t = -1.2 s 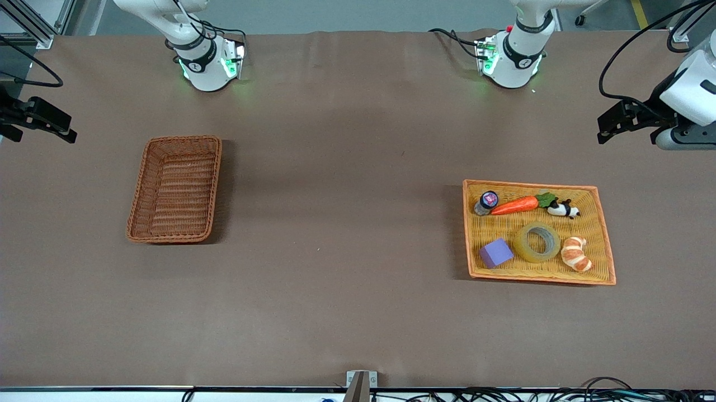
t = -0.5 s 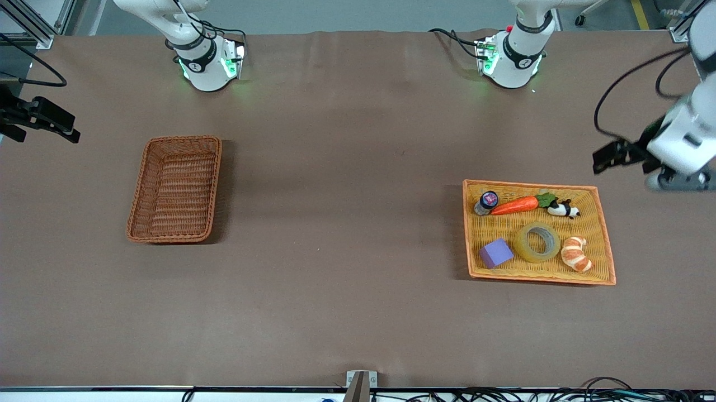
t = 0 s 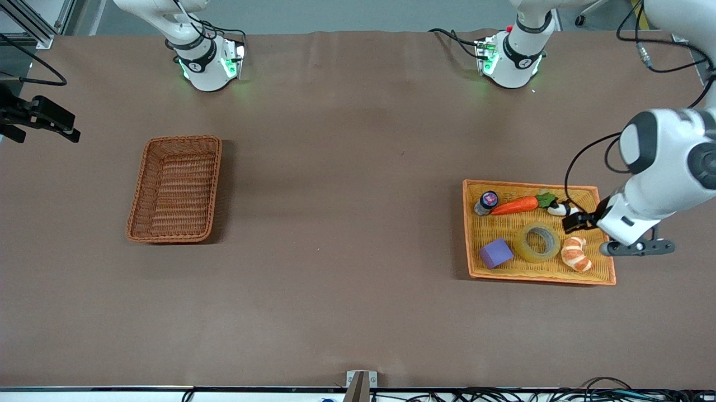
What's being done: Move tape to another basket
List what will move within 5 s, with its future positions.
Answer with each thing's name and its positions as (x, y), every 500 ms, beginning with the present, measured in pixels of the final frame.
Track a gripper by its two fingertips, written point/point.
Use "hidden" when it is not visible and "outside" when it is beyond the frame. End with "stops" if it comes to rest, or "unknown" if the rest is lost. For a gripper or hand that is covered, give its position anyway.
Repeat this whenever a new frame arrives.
yellowish tape roll: (537, 242) (537, 242) (536, 242) (538, 248) (446, 224) (380, 212) (331, 207) stops
robot's left gripper: (568, 230)/(604, 229) (547, 244)/(575, 242) (546, 241)/(556, 241) (560, 254)/(567, 254) (467, 227)/(475, 228) (354, 203)/(361, 204) (334, 202)/(345, 203) (364, 228)/(398, 225) (566, 222)/(612, 213) (599, 191)/(649, 186) (615, 182)/(666, 177)
robot's right gripper: (25, 138)/(76, 138) (25, 138)/(75, 137) (25, 138)/(75, 138) (25, 138)/(75, 138) (24, 138)/(75, 138) (24, 138)/(74, 138) (32, 140)/(82, 137) (143, 175)/(185, 173) (268, 195)/(302, 191) (295, 202)/(324, 196) (302, 203)/(330, 196)

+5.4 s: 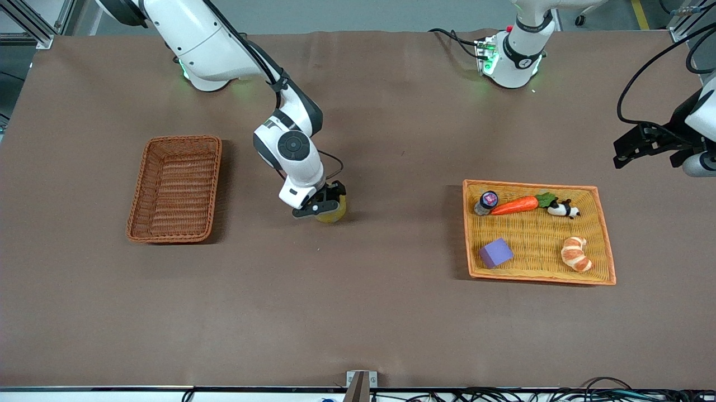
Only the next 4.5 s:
yellowish tape roll: (328, 204) (331, 202) (297, 201) (215, 189) (174, 181) (181, 183) stops
robot's left gripper: (618, 165)/(670, 164) (610, 153)/(661, 152) (613, 153)/(663, 152) (613, 153)/(663, 152) (604, 152)/(654, 152) (598, 151)/(649, 152) stops
robot's right gripper: (307, 206)/(333, 200) (313, 207)/(320, 206) (293, 206)/(300, 206) (178, 189)/(187, 188) (146, 189)/(153, 187) (161, 189)/(168, 188) (140, 197)/(167, 192) (85, 178)/(125, 178) (17, 141)/(65, 142) (24, 143)/(69, 144)

